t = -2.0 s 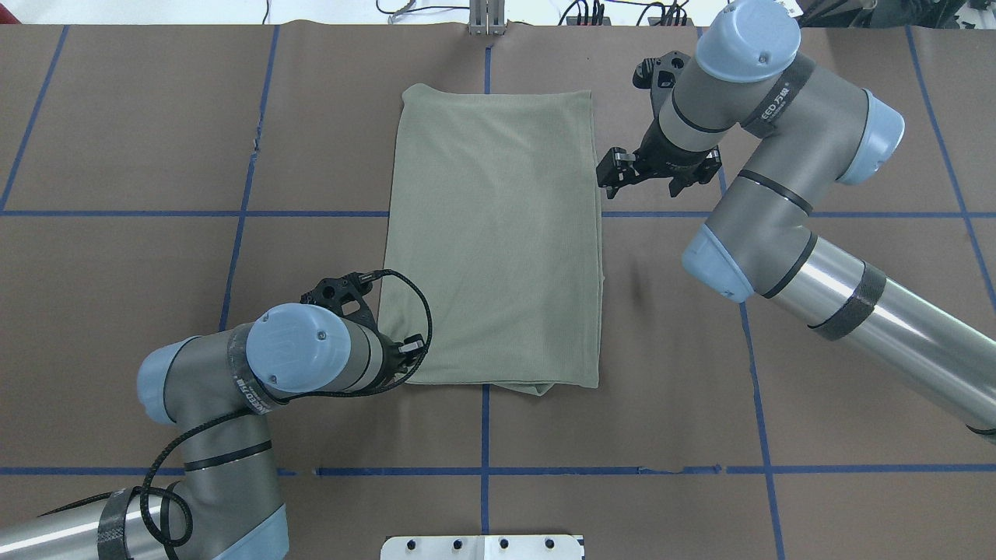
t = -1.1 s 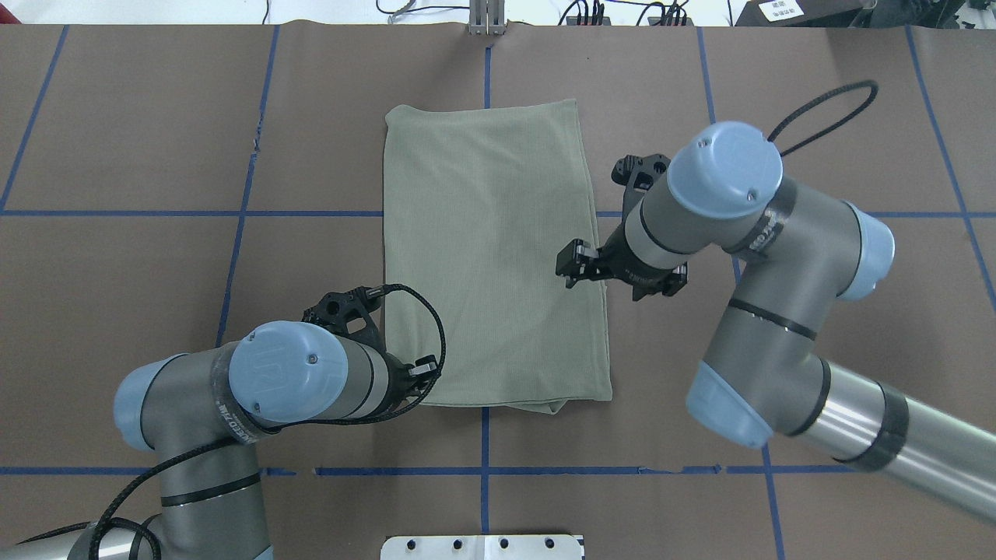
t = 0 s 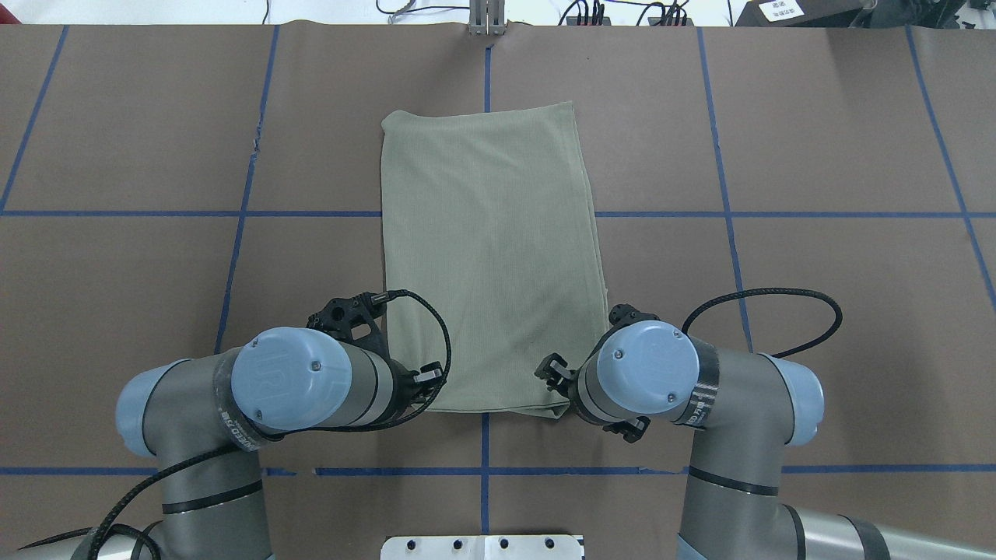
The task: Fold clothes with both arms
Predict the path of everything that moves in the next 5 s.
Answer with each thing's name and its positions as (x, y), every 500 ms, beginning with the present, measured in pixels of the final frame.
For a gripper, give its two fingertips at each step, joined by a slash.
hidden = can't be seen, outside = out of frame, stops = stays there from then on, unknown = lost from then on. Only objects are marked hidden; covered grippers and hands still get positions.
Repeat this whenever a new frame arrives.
olive green cloth: (492, 261) (492, 261) (492, 261) (492, 263) (492, 265) (492, 270) (487, 307) (481, 347) (482, 330) (482, 313) (481, 297)
robot's left gripper: (413, 396)/(419, 393) (414, 397)/(420, 395) (414, 398)/(420, 395) (414, 398)/(420, 395) (414, 397)/(420, 395) (415, 401)/(421, 398) (411, 438)/(418, 436) (392, 497)/(400, 495) (386, 469)/(393, 466) (396, 358)/(403, 355) (397, 290)/(403, 287)
robot's right gripper: (554, 386)/(605, 422) (539, 383)/(589, 418) (539, 382)/(588, 417) (540, 382)/(587, 416) (551, 394)/(568, 406) (553, 398)/(556, 400) (540, 417)/(542, 419) (530, 475)/(533, 478) (534, 442)/(537, 444) (527, 343)/(529, 345) (525, 262)/(528, 264)

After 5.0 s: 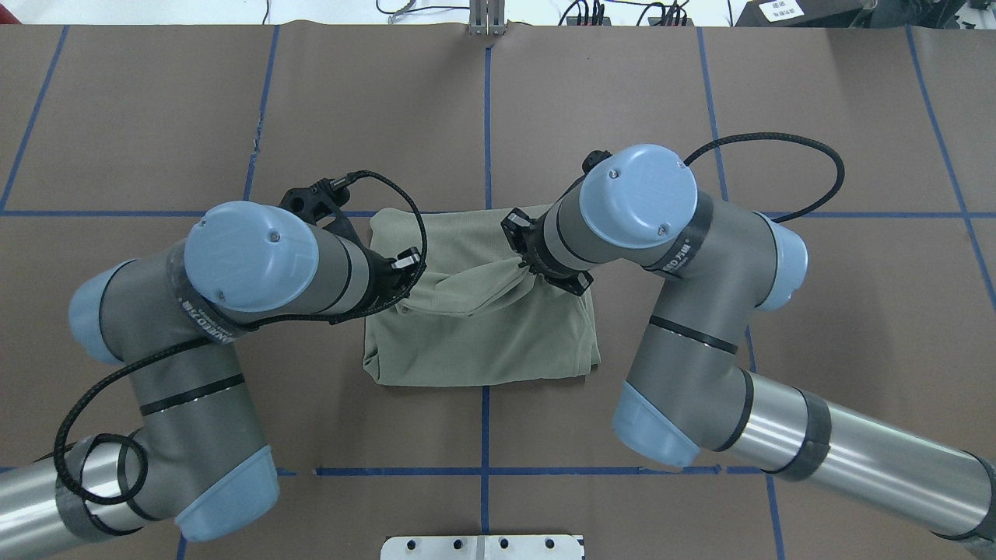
robot's left gripper: (397, 295)/(403, 292) (399, 239)/(406, 235) (329, 172)/(378, 147) (280, 130)/(336, 111) (215, 104)/(274, 92) (201, 103)/(261, 92) (199, 105)/(260, 95) (200, 105)/(261, 94) (204, 105)/(264, 94) (209, 106)/(270, 94) (213, 106)/(273, 94)
robot's right gripper: (525, 266)/(528, 269) (522, 238)/(526, 242) (519, 173)/(556, 212) (503, 176)/(549, 215) (465, 265)/(520, 293) (457, 293)/(513, 305) (476, 229)/(529, 233) (492, 189)/(545, 193) (490, 190)/(543, 199) (512, 207)/(533, 213) (519, 210)/(529, 213)

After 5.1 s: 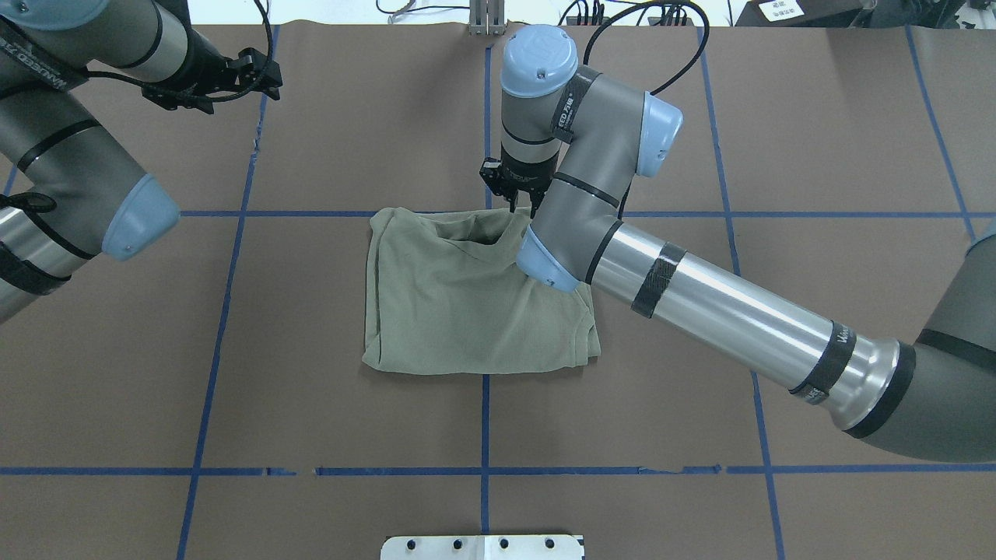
robot's left gripper: (213, 106)/(273, 94) (213, 105)/(273, 93) (214, 104)/(275, 92) (216, 104)/(276, 91) (217, 103)/(277, 90) (220, 103)/(280, 88) (233, 108)/(292, 92) (317, 160)/(368, 138) (286, 157)/(340, 143) (113, 125)/(173, 128) outside
robot's right gripper: (517, 209)/(532, 214) (506, 209)/(550, 222) (512, 228)/(553, 239) (525, 232)/(539, 236) (541, 227)/(543, 227) (567, 222)/(569, 222) (554, 201)/(587, 212) (569, 152)/(626, 169) (710, 142)/(773, 150) (870, 158)/(935, 156) outside

